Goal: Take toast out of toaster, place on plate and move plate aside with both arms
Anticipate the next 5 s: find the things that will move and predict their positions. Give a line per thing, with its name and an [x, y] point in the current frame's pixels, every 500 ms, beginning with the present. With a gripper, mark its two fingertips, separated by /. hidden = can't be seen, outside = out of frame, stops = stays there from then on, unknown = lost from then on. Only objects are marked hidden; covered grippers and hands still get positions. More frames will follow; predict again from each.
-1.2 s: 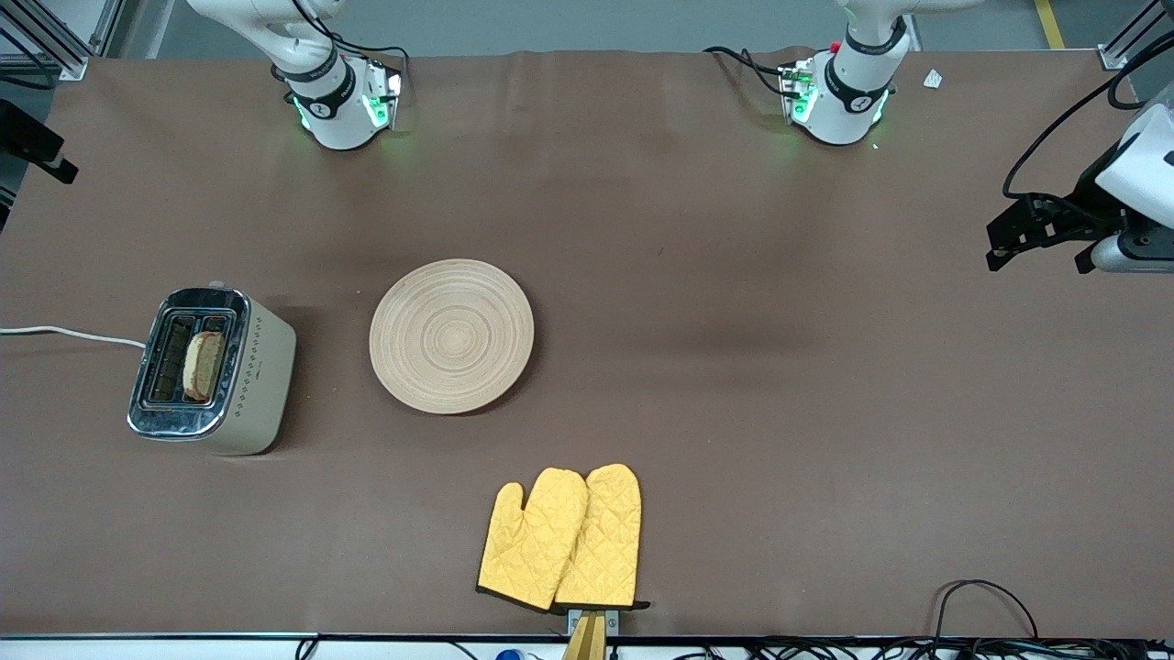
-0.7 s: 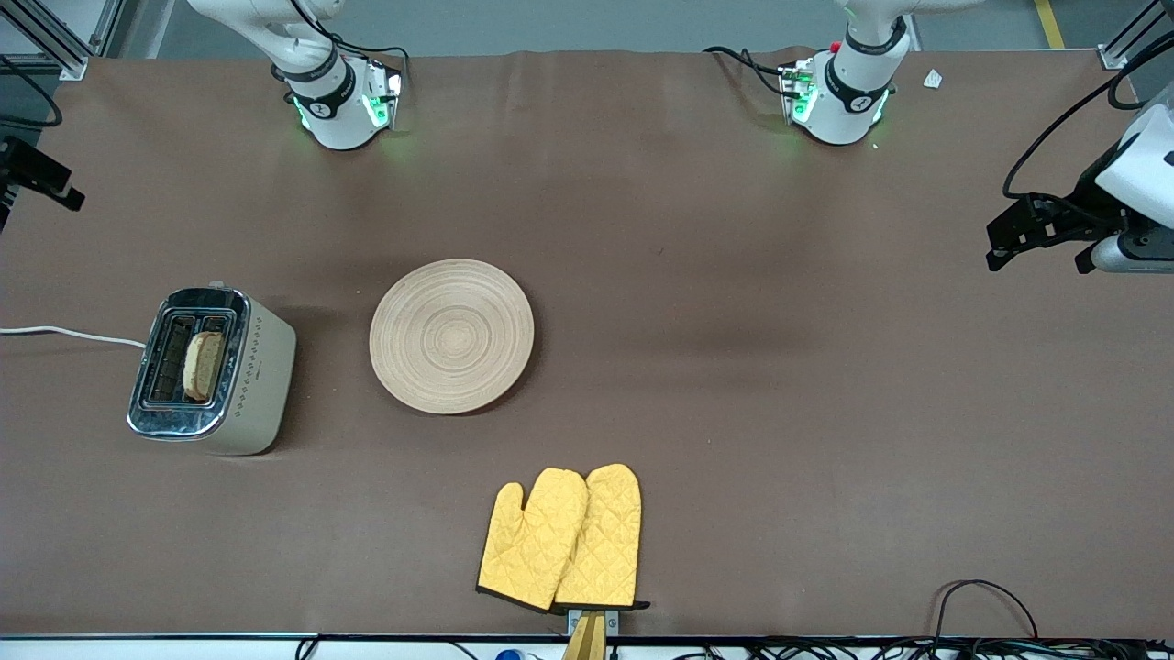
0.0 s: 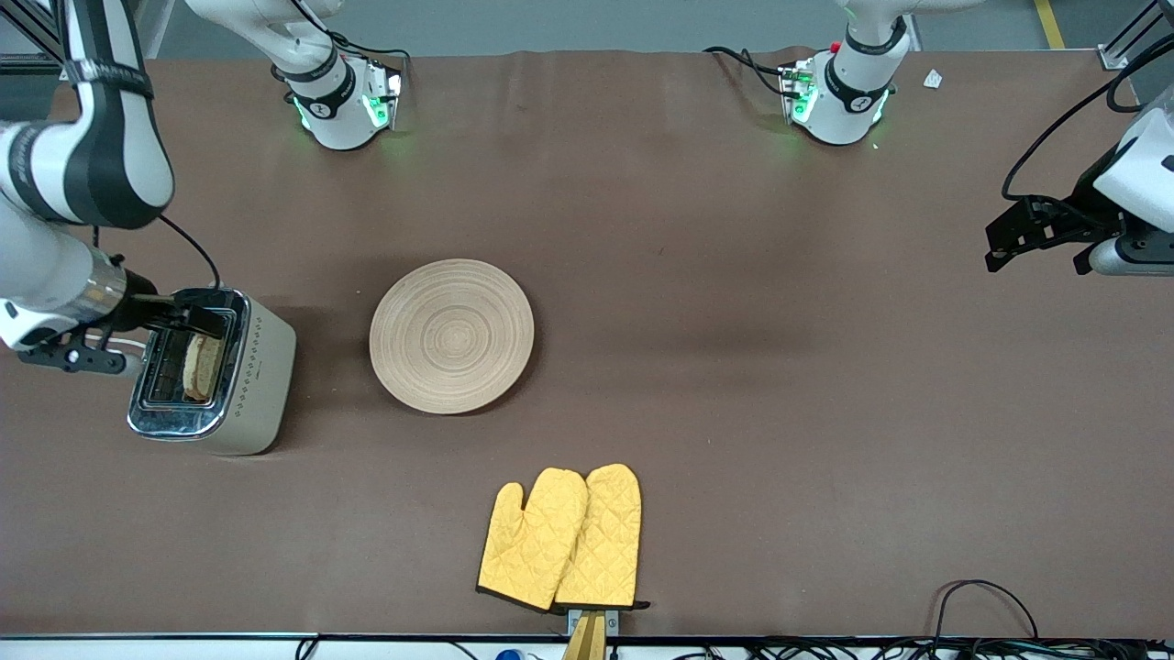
slice of toast: [209, 367] [209, 367] [208, 366] [188, 359] [336, 352] [401, 347] [458, 343] [436, 343] stops
robot's left gripper: [992, 266]/[1073, 268] [992, 266]/[1072, 269] [992, 266]/[1072, 269] [992, 266]/[1072, 269] [993, 266]/[1073, 268] [1001, 268]/[1082, 269] [996, 271]/[1075, 272] [886, 274]/[945, 282] [706, 336]/[749, 334] [567, 360]/[605, 353] [499, 350]/[537, 347]
robot's right gripper: [156, 324]/[214, 331] [171, 348]/[222, 356] [191, 356]/[208, 359] [156, 345]/[161, 346] [320, 341]/[323, 341] [430, 333]/[433, 333] [444, 328]/[447, 328] [399, 331]/[402, 332] [369, 330]/[402, 334] [203, 317]/[254, 325] [65, 279]/[123, 294]

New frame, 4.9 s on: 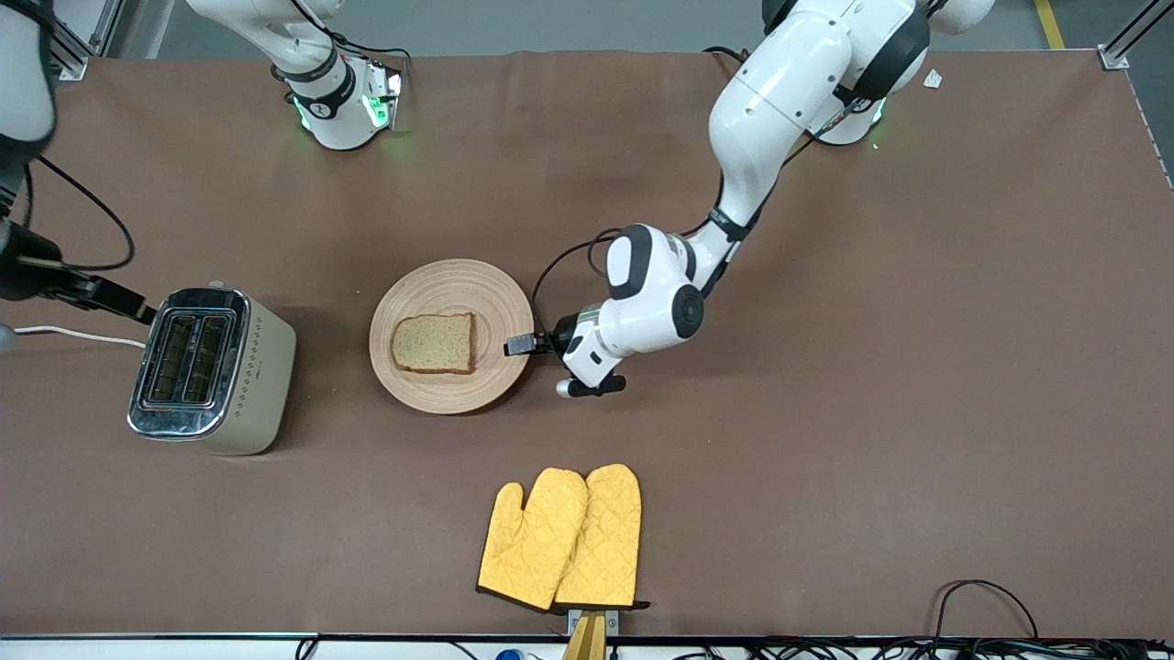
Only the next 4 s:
slice of toast: [433, 343] [433, 343] [444, 357] [504, 375] [612, 387] [709, 387] [807, 387] stops
round wooden plate: [451, 335] [451, 336] [461, 350] [523, 368] [634, 380] [731, 381] [829, 381] stops
robot's left gripper: [505, 350]/[543, 348] [495, 347]/[523, 348] [502, 353]/[508, 354] [585, 394]/[590, 395] [734, 411]/[737, 413] [870, 417]/[873, 421] [900, 407]/[901, 409] [912, 405]/[920, 418] [928, 418]/[970, 451]
robot's right gripper: [93, 304]/[150, 317] outside/[51, 242] outside/[68, 221] [37, 202]/[107, 213] stops

